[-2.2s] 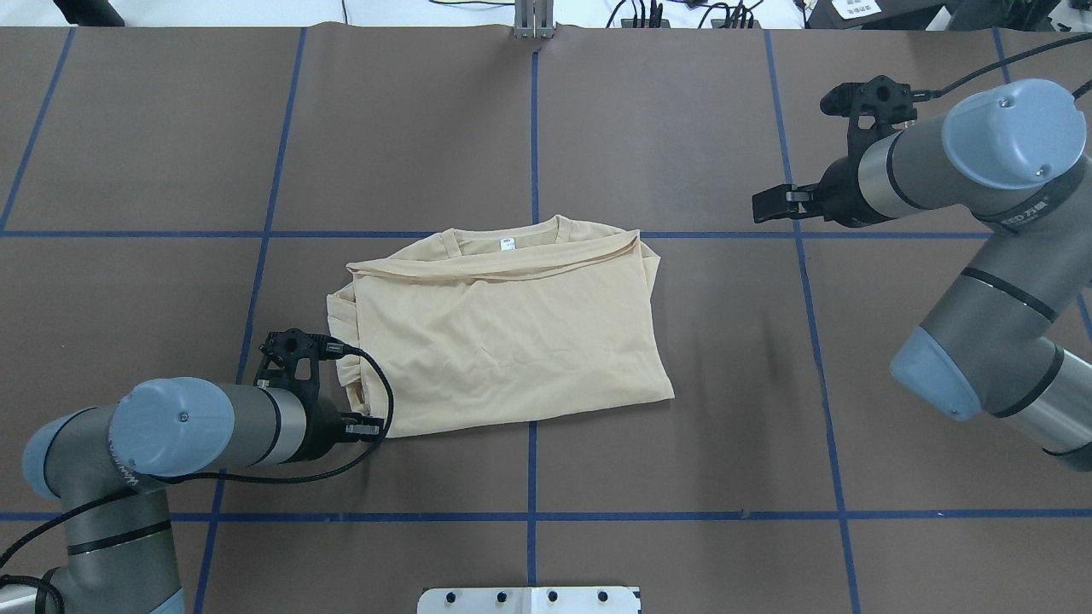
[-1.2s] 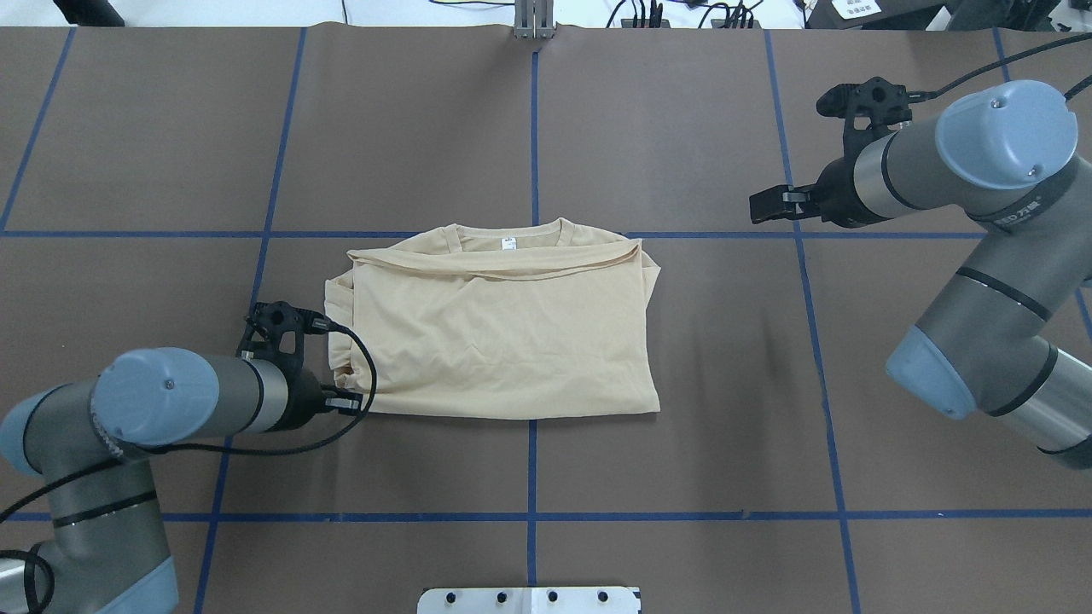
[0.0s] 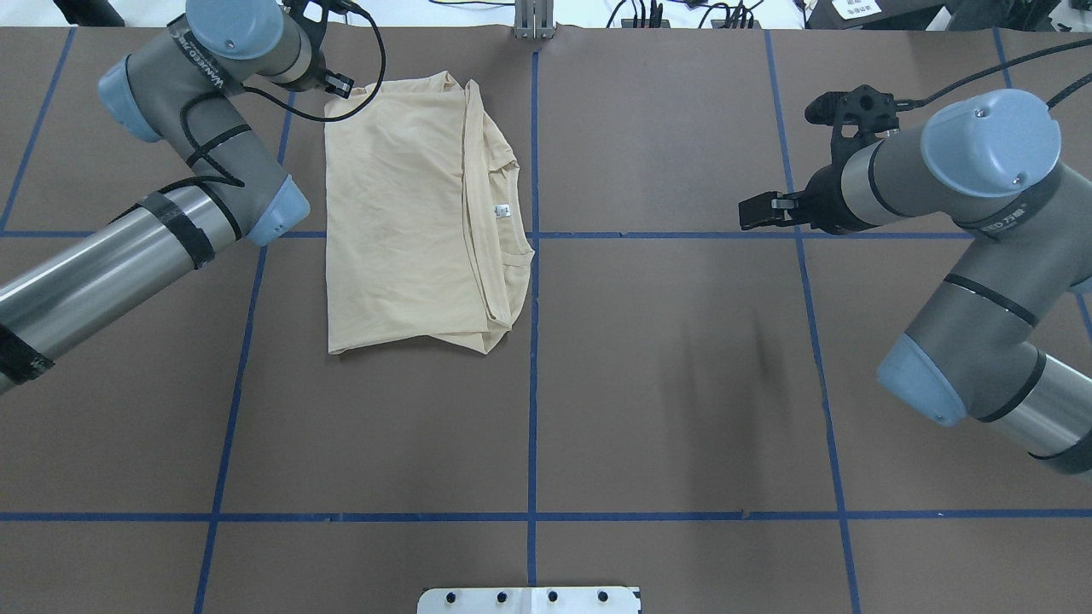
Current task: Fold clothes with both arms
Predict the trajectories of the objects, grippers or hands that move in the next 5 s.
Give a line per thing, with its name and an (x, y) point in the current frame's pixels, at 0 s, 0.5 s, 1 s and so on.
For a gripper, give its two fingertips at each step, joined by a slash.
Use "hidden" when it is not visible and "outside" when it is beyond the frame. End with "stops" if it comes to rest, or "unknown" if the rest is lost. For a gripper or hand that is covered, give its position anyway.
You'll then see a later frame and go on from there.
cream T-shirt: (421, 218) (421, 218) (421, 218) (421, 218) (421, 218) (421, 218) (422, 219) (436, 231) (493, 279) (509, 295) (513, 295)
robot's left gripper: (322, 83)/(328, 86) (288, 96)/(330, 118) (275, 102)/(328, 129) (277, 102)/(330, 130) (278, 102)/(331, 130) (278, 103)/(330, 130) stops
robot's right gripper: (739, 223)/(802, 222) (593, 207)/(652, 219) (513, 220)/(555, 233) (507, 238)/(533, 244) (514, 247)/(539, 252) (518, 256)/(530, 258) (523, 259)/(527, 259) (545, 268)/(546, 268) (602, 337)/(604, 337) (620, 358)/(621, 358) (616, 344)/(630, 344)

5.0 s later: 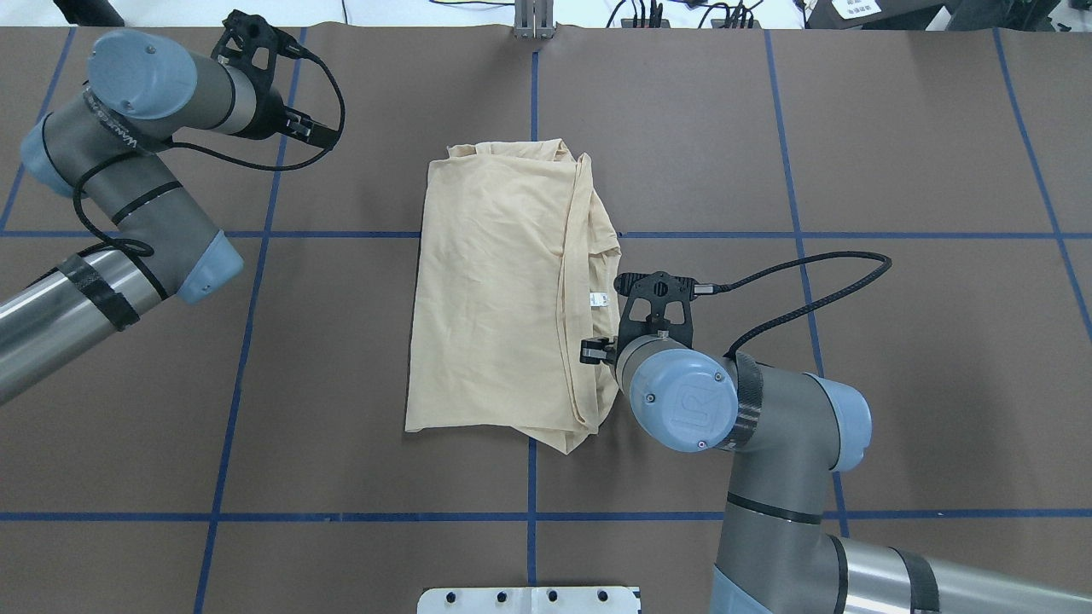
robot's right gripper: (615, 342)/(630, 343) (555, 297)/(618, 302) (549, 285)/(610, 288) (549, 279)/(608, 281) (559, 282)/(617, 282) (578, 277)/(636, 273) (628, 274)/(685, 266) (644, 272)/(704, 263) (577, 236)/(639, 234) (563, 210)/(621, 211) (603, 206)/(659, 199)

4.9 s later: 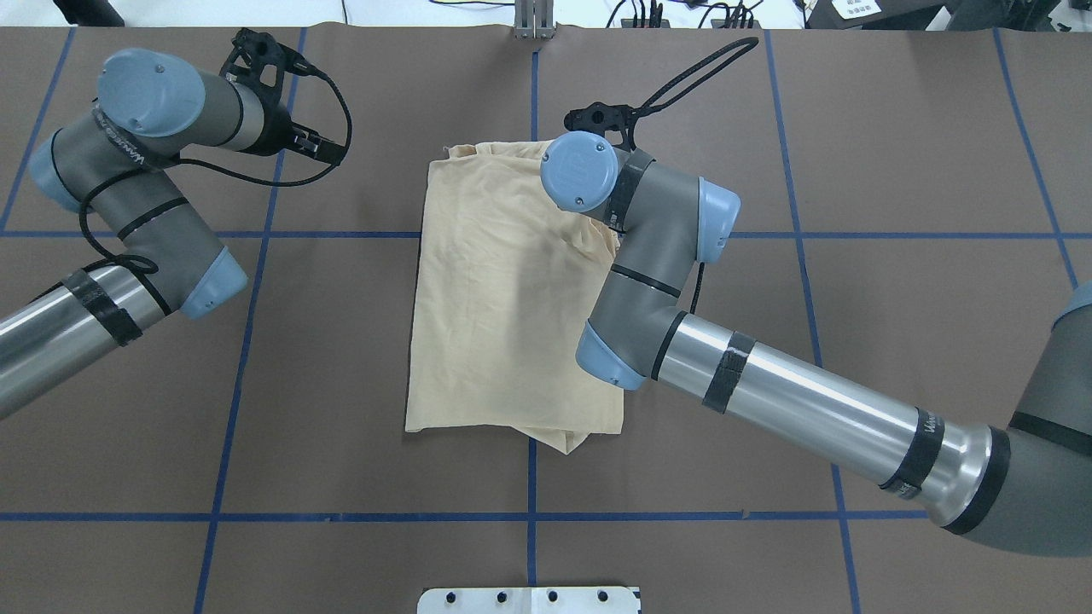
robot's left gripper: (287, 127)/(339, 153) (289, 128)/(341, 153) (296, 131)/(350, 151) (322, 233)/(378, 243) (363, 344)/(424, 347) (384, 385)/(428, 388) (399, 401)/(433, 404) (402, 406)/(433, 409) (405, 409)/(436, 412) (423, 419)/(427, 419) (428, 421)/(429, 421)
robot's right gripper: (591, 204)/(648, 200) (644, 198)/(701, 186) (637, 192)/(701, 186) (651, 256)/(719, 260) (649, 310)/(717, 316) (659, 326)/(725, 331) (655, 329)/(721, 334) (651, 331)/(717, 336) (651, 331)/(717, 336) (650, 333)/(716, 338) (625, 335)/(689, 344)

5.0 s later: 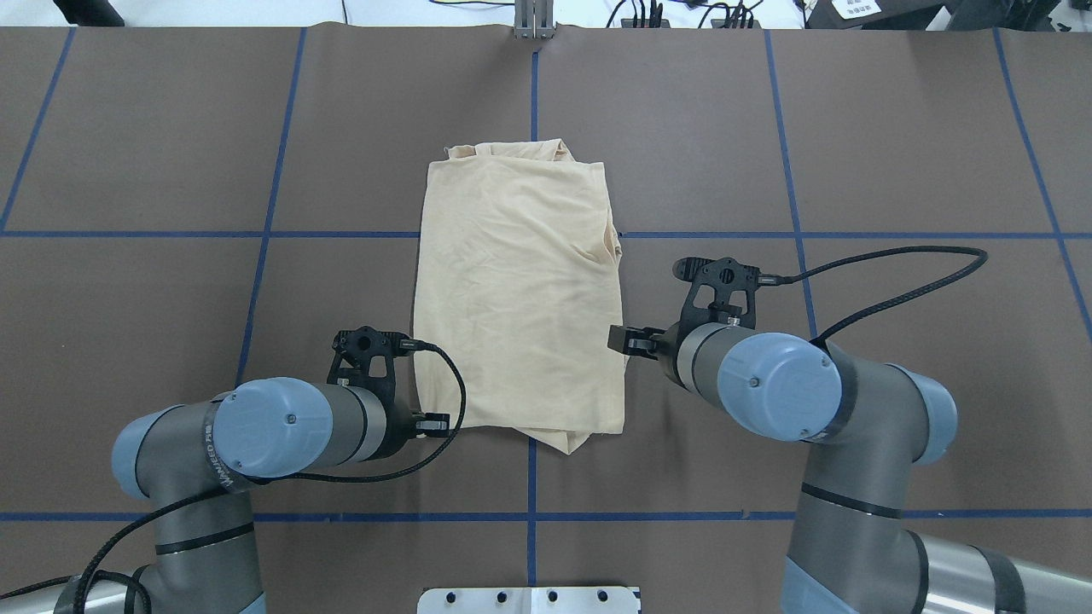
cream T-shirt: (517, 295) (517, 295) (517, 295) (517, 295) (518, 296) (518, 298) (528, 328) (533, 347) (526, 334) (520, 308) (515, 295)
robot's left gripper: (428, 421)/(429, 421) (428, 421)/(429, 421) (428, 421)/(428, 421) (428, 421)/(428, 421) (428, 422)/(428, 422) (429, 421)/(430, 421) (436, 435)/(436, 435) (417, 481)/(417, 481) (424, 416)/(425, 416) (421, 294)/(422, 294) (431, 225)/(431, 226)
robot's right gripper: (623, 335)/(687, 344) (593, 336)/(643, 348) (596, 341)/(636, 349) (599, 347)/(628, 353) (603, 352)/(620, 355) (609, 353)/(613, 354) (621, 366)/(624, 367) (642, 395)/(646, 395) (620, 339)/(624, 339) (616, 285)/(620, 285) (608, 268)/(611, 268)

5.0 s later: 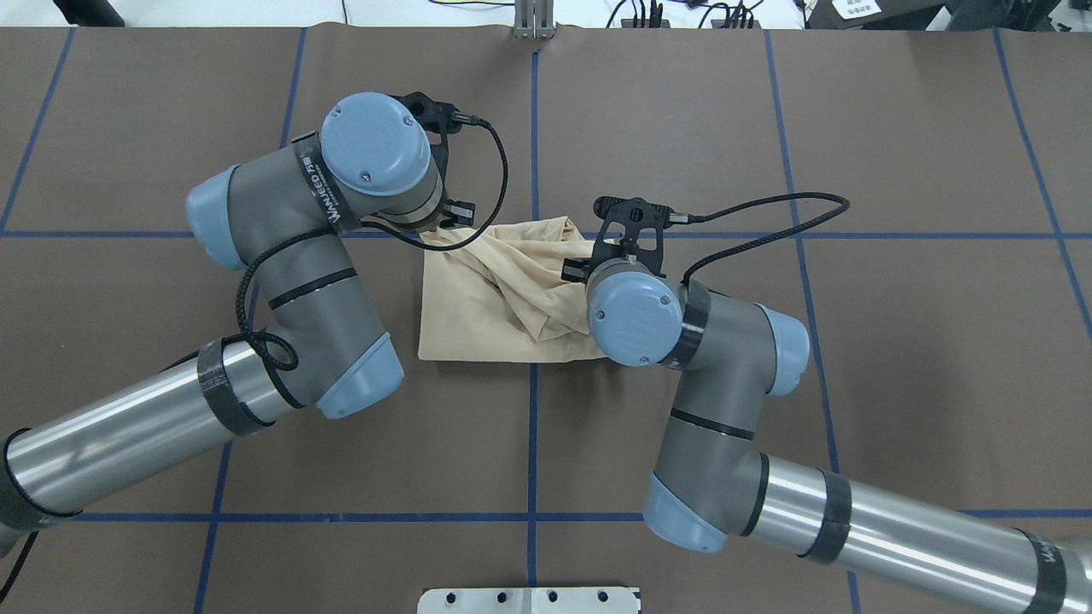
cream T-shirt: (515, 295) (517, 281) (517, 281) (517, 281) (517, 281) (518, 276) (519, 263) (520, 252) stops
robot's left gripper: (431, 224)/(431, 224) (403, 182)/(425, 187) (290, 139)/(346, 169) (264, 138)/(318, 171) (263, 138)/(317, 170) (262, 138)/(317, 171) (262, 139)/(316, 171) (255, 142)/(310, 174) (252, 143)/(307, 176) (164, 149)/(222, 187) outside
robot's right gripper: (607, 267)/(610, 268) (592, 239)/(613, 242) (526, 222)/(591, 234) (467, 273)/(528, 291) (463, 298)/(514, 320) (493, 293)/(515, 303) (534, 234)/(534, 234) (526, 150)/(533, 152) (494, 161)/(551, 172) (634, 160)/(705, 161) (943, 175)/(1015, 156)

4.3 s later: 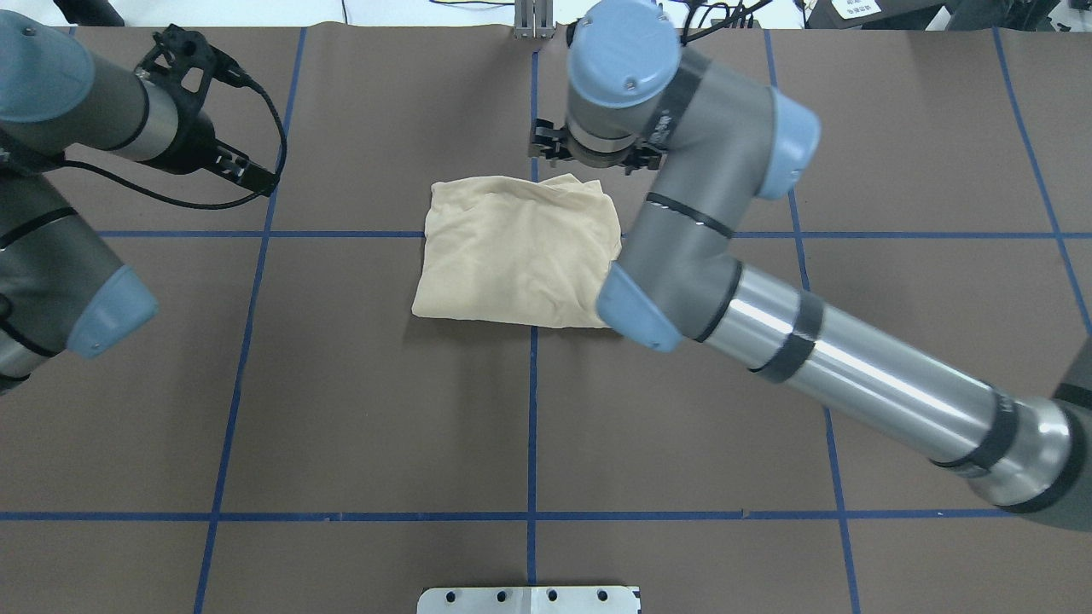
robot's left gripper: (213, 150)/(270, 184) (5, 118)/(69, 165) outside outside outside outside outside outside stops
robot's right gripper: (561, 161)/(629, 167) (832, 163)/(906, 150) outside outside outside stops

